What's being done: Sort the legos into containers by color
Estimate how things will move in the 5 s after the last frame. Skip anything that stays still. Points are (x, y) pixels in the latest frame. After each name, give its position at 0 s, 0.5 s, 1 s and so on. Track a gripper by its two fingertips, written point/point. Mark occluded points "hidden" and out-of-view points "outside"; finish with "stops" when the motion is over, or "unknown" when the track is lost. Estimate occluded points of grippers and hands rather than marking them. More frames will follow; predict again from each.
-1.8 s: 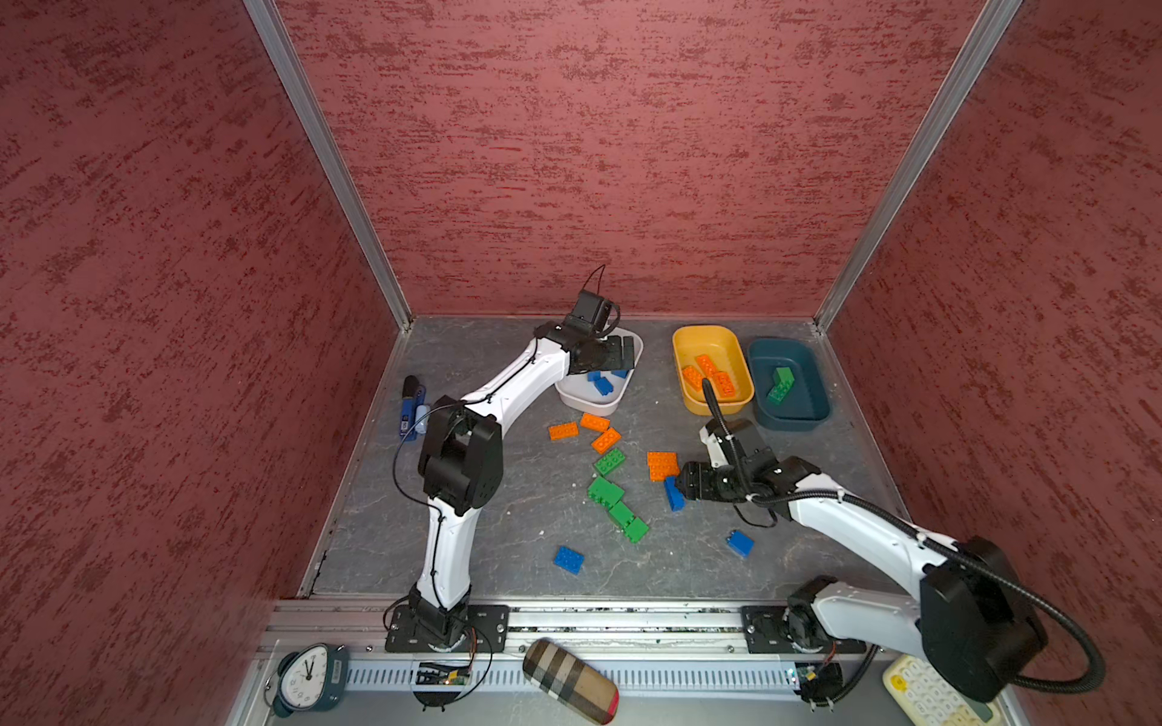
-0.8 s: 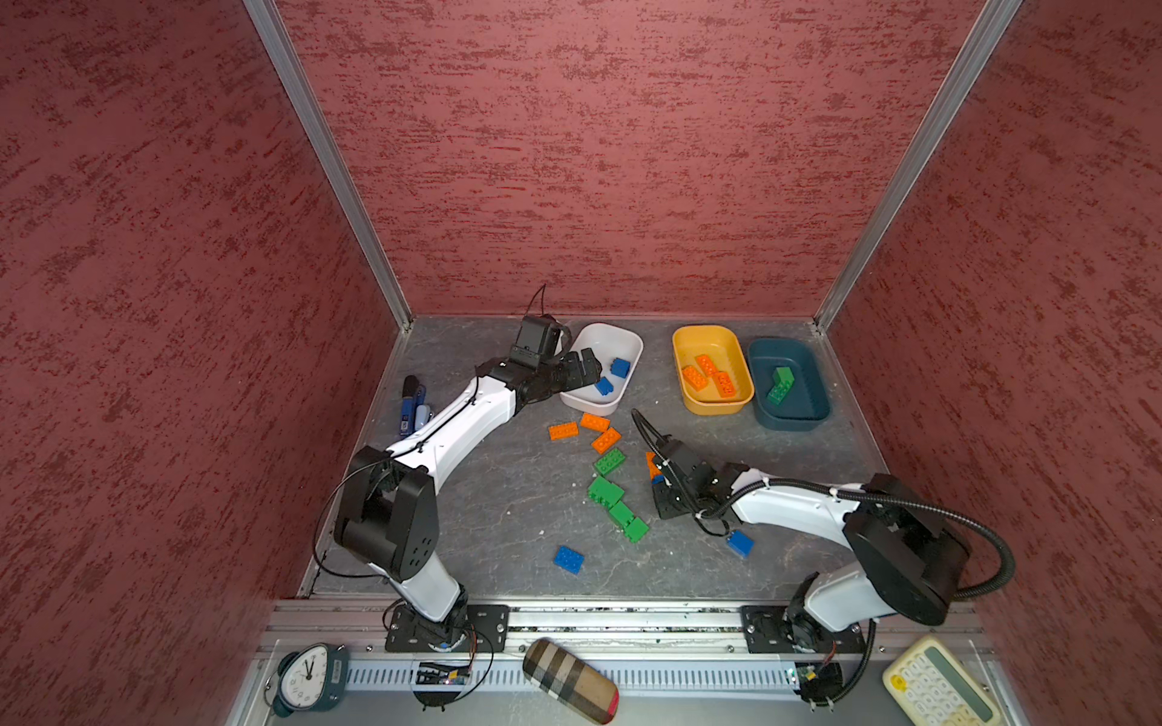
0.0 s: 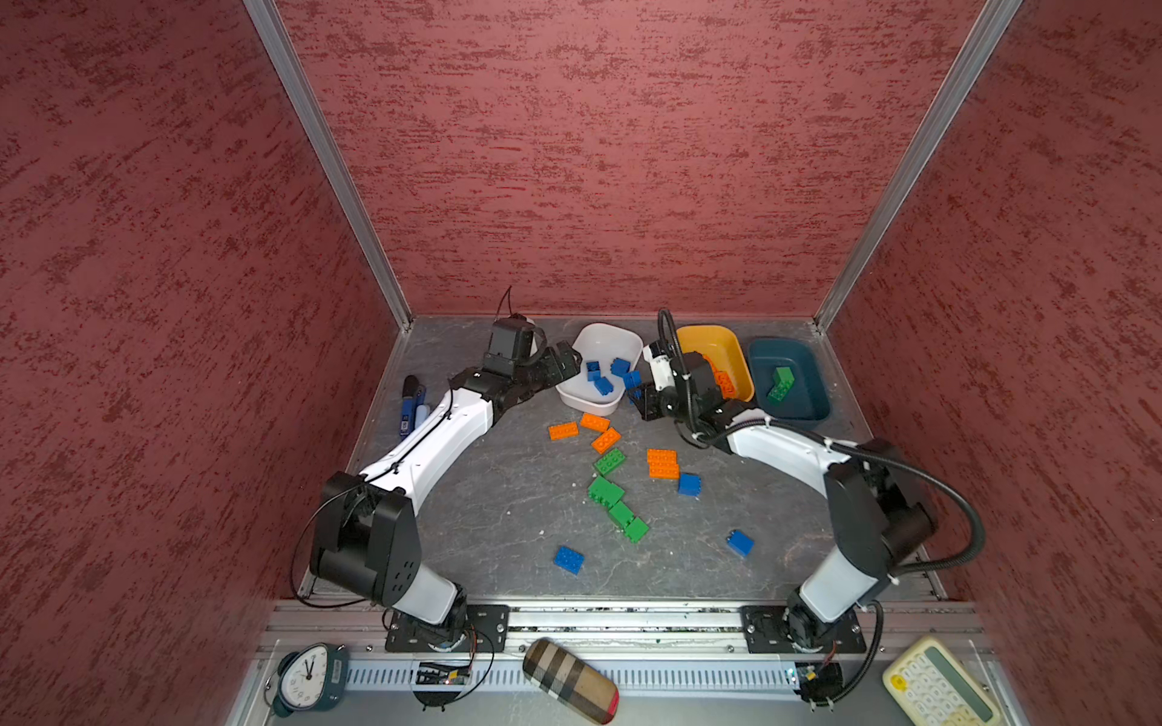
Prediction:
long blue lego brick: (634, 383) (601, 358) (606, 371) (608, 374) (608, 374) (608, 374) (608, 374) (608, 374) (608, 374) (608, 374) hidden
robot's left gripper: (543, 376)/(579, 358) (532, 393)/(566, 371) (534, 394)/(568, 373) (537, 404)/(572, 383) (544, 404)/(579, 383) (546, 405)/(581, 385) (545, 405)/(580, 385) (534, 413)/(572, 395) (564, 420)/(607, 414) (569, 423)/(612, 418) (593, 425)/(636, 428)
robot's right gripper: (627, 393)/(635, 391) (600, 360)/(608, 359) (603, 359)/(625, 358) (631, 402)/(658, 398) (643, 469)/(684, 469) (641, 470)/(682, 469) (646, 471)/(673, 469) (654, 459)/(681, 455) (707, 384)/(733, 390) (700, 335)/(726, 337) (698, 341)/(736, 344)

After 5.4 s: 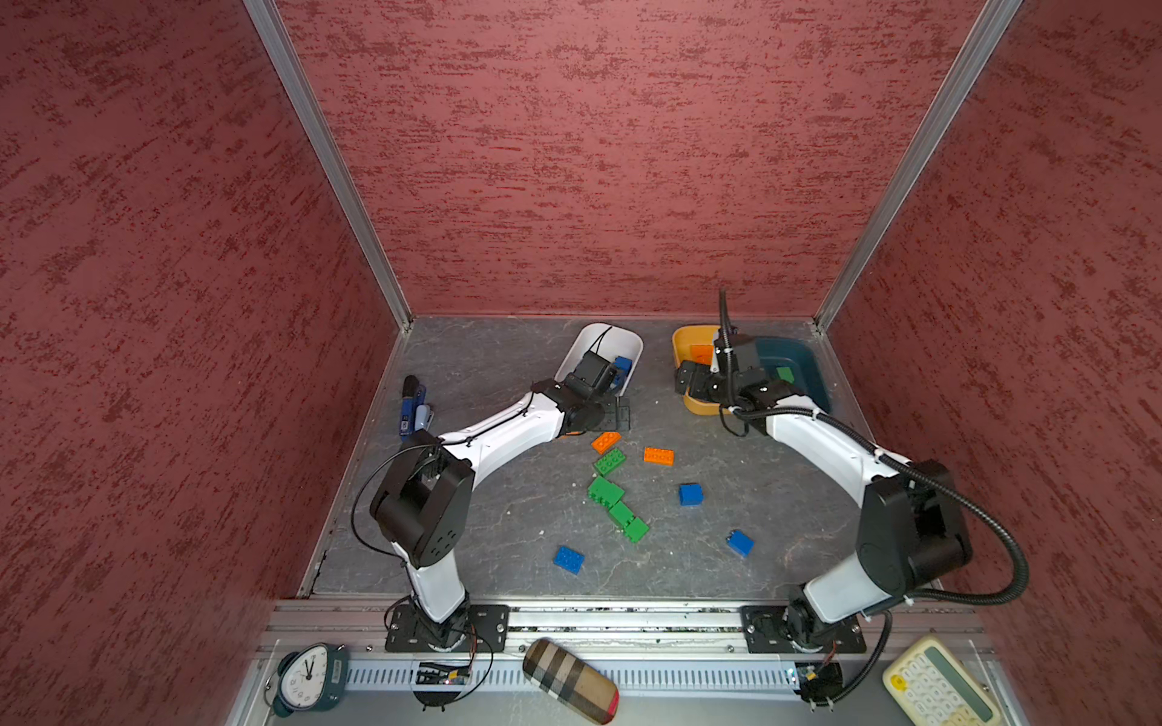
orange lego brick: (659, 456) (659, 456) hidden hidden hidden hidden hidden (690, 358) stops
green lego brick: (610, 461) (610, 461) (610, 461) (610, 461) (610, 461) (610, 461) (610, 461) (610, 461) hidden hidden (655, 392)
robot's left gripper: (582, 418)/(625, 416) (559, 421)/(600, 411) (561, 422)/(602, 411) (561, 422)/(602, 411) (562, 422)/(602, 412) (574, 424)/(617, 422) (595, 437)/(631, 444) (594, 461)/(618, 468) (604, 466)/(616, 470) (613, 445)/(625, 450) (654, 391)/(663, 399)
robot's right gripper: (678, 373)/(717, 382) (652, 441)/(693, 446) (641, 452)/(681, 453) (647, 455)/(676, 455) (655, 451)/(682, 451) (698, 358)/(726, 362) (694, 341)/(720, 345) (690, 335)/(728, 341) (711, 338)/(752, 346) (704, 355)/(741, 363) (670, 376)/(693, 378)

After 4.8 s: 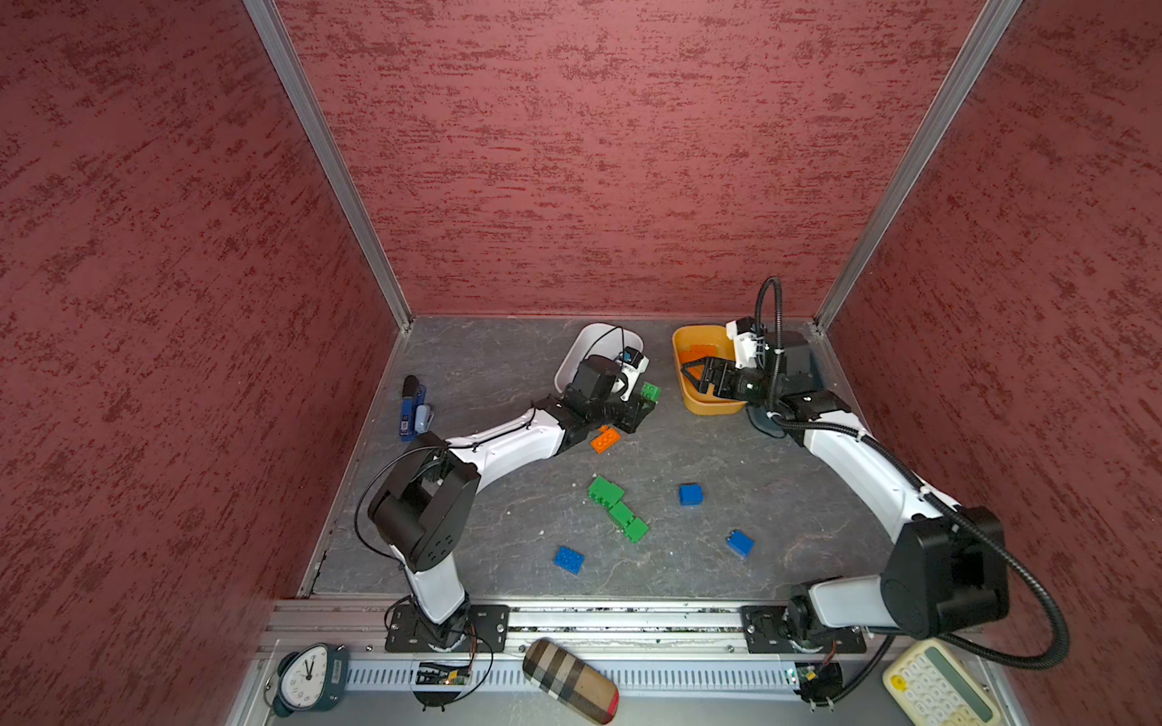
green lego brick: (648, 392) (669, 391) (702, 391) (777, 394) hidden hidden (772, 367) stops
robot's left gripper: (642, 401)/(653, 407) (675, 390)/(683, 401) (664, 378)/(692, 406) (624, 376)/(663, 397) (605, 366)/(647, 383) (602, 368)/(645, 384) (595, 373)/(638, 387) (559, 380)/(600, 375) (526, 411)/(566, 395) (513, 425)/(549, 403) (518, 424)/(553, 403)
robot's right gripper: (681, 368)/(709, 373) (669, 379)/(680, 380) (680, 375)/(686, 376) (793, 356)/(802, 361) (809, 372)/(818, 376) (789, 357)/(798, 361) (773, 345)/(806, 362) (756, 342)/(793, 357) (620, 459)/(653, 445) (610, 522)/(629, 506) (615, 509)/(626, 499)

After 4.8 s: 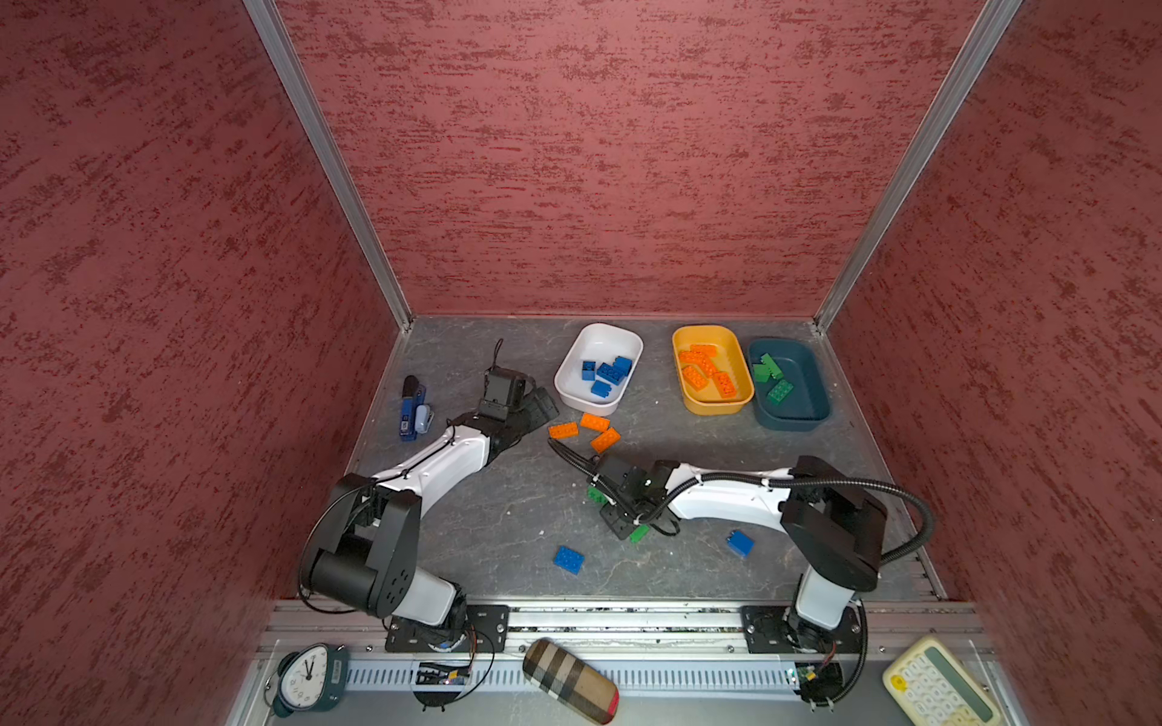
orange lego brick: (563, 430) (563, 430) hidden hidden (563, 430) (563, 430) hidden hidden (657, 390) (676, 395) (682, 394)
robot's left gripper: (518, 424)/(553, 402) (529, 420)/(568, 404) (535, 431)/(576, 423) (528, 437)/(569, 428) (540, 432)/(577, 425) (547, 435)/(579, 431) (551, 435)/(576, 432) (562, 412)/(590, 412) (634, 387)/(658, 400) (665, 385)/(682, 407) (666, 381)/(685, 408)
robot's right gripper: (614, 520)/(624, 510) (669, 429)/(682, 426) (773, 379)/(785, 386) (797, 354)/(811, 358) (788, 344)/(830, 356) (788, 339)/(830, 353) (780, 336)/(822, 350) (760, 343)/(799, 356) (671, 368)/(694, 373) (668, 390)/(676, 393) (669, 389)/(672, 390)

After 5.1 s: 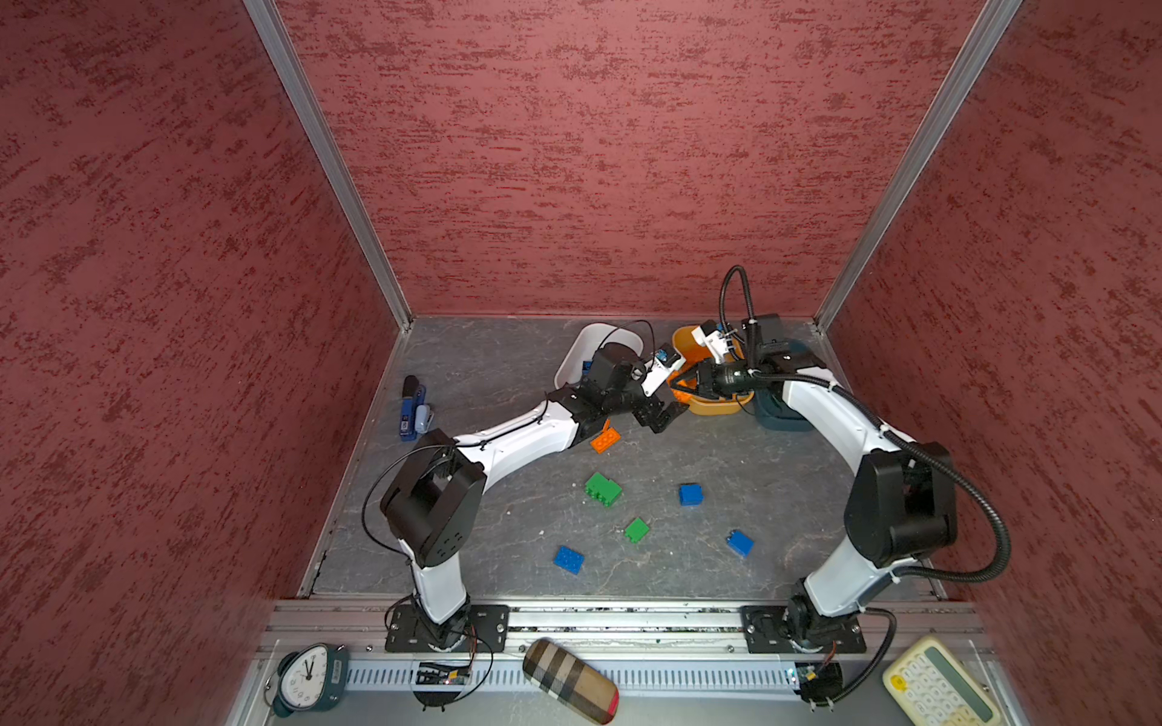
orange lego brick: (683, 394) hidden (715, 361) (715, 363) (715, 363) (715, 363) (715, 363) hidden hidden (715, 363) (715, 363)
orange lego brick: (605, 439) (605, 439) (605, 439) (605, 439) (605, 439) hidden hidden hidden (706, 388) stops
robot's left gripper: (659, 372)/(687, 406) (610, 375)/(649, 398) (573, 403)/(616, 412) (578, 426)/(619, 432) (592, 440)/(623, 446) (607, 446)/(619, 450) (634, 425)/(646, 429) (702, 364)/(714, 366) (687, 366)/(723, 374) (599, 426)/(642, 435) (504, 434)/(545, 412)
robot's right gripper: (672, 384)/(675, 385) (725, 357)/(731, 358) (714, 340)/(749, 343) (748, 350)/(792, 361) (754, 353)/(796, 369) (752, 353)/(792, 371) (754, 348)/(794, 366) (759, 349)/(796, 370) (755, 352)/(792, 373) (722, 363)/(757, 377) (608, 486)/(636, 463)

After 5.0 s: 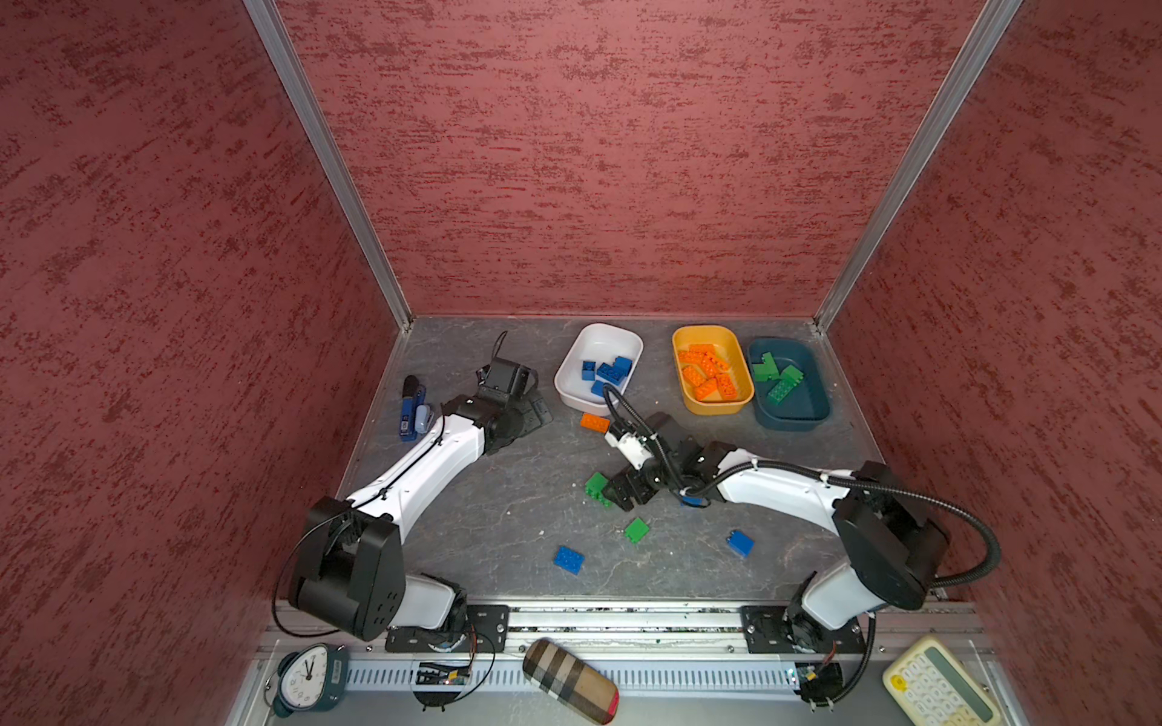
green lego brick: (608, 492) (608, 492) hidden hidden hidden (770, 384) (766, 387) (766, 387) (766, 387) (766, 387) hidden
robot's left gripper: (502, 434)/(542, 412) (491, 435)/(529, 410) (504, 438)/(543, 415) (536, 425)/(577, 408) (548, 420)/(588, 404) (612, 429)/(653, 444) (678, 472)/(695, 504) (693, 480)/(702, 505) (686, 478)/(692, 490) (662, 413)/(672, 420) (598, 346)/(610, 345)
robot's right gripper: (604, 493)/(631, 469) (603, 507)/(622, 485) (603, 502)/(614, 487) (687, 407)/(704, 403) (769, 367)/(783, 375) (775, 360)/(813, 379) (780, 374)/(817, 396) (778, 375)/(815, 395) (776, 376)/(813, 397) (755, 375)/(785, 395) (725, 362)/(754, 381)

